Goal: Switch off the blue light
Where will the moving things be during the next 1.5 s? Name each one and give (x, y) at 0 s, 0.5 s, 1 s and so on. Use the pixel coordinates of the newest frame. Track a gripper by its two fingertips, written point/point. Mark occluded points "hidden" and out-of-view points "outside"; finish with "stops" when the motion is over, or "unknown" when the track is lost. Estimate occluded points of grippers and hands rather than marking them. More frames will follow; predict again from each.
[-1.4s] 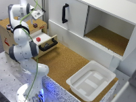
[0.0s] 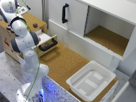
gripper: (16, 18)/(10, 21) (14, 19)/(12, 20) (12, 21)/(12, 21) (14, 23)/(14, 23)

